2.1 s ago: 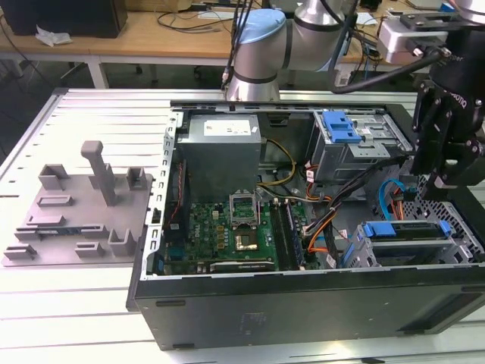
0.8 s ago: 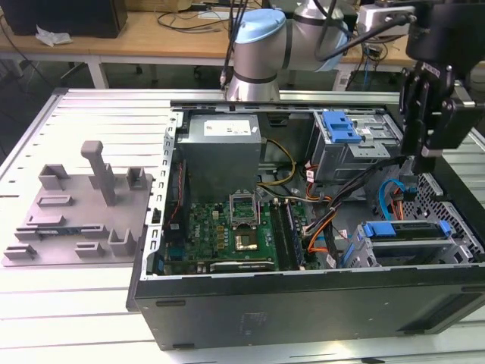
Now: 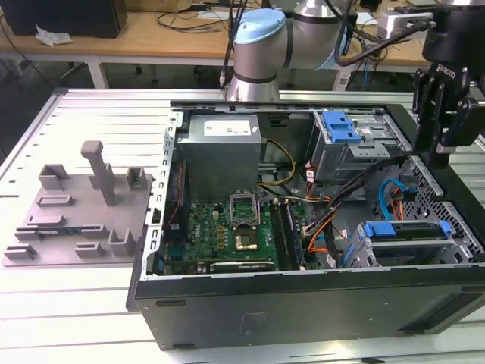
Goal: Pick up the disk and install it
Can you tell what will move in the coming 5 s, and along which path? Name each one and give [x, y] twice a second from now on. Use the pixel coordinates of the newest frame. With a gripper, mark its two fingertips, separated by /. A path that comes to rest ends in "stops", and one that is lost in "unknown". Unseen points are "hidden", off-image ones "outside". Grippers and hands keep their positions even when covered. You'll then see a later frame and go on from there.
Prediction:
gripper: [424, 149]/[436, 165] [424, 154]/[435, 169] [419, 153]/[430, 165] [415, 157]/[426, 169] [412, 163]/[422, 175] [408, 167]/[416, 177] [405, 168]/[413, 177] [406, 170]/[414, 178] [405, 171]/[413, 180] [407, 176]/[409, 178] [408, 176]/[409, 178]

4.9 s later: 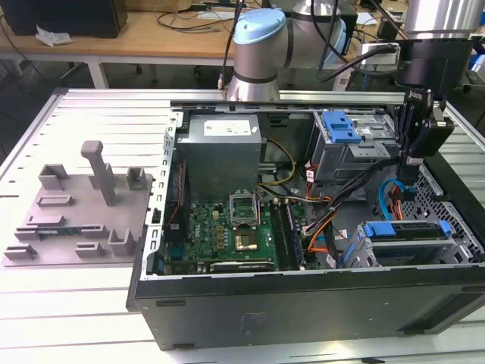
black SATA power connector: [405, 180] [408, 179] [413, 176] [418, 183] [422, 191] [426, 199] [425, 202] [425, 204] stops
gripper: [408, 176]/[409, 178] [409, 175]/[411, 177] [417, 171]/[419, 173] [428, 185]/[430, 188] [429, 192]/[431, 194] [429, 194]/[431, 197] [428, 196]/[430, 199] [430, 203]/[432, 206] [426, 201]/[428, 204] [421, 196]/[423, 199] [425, 202]/[427, 206]

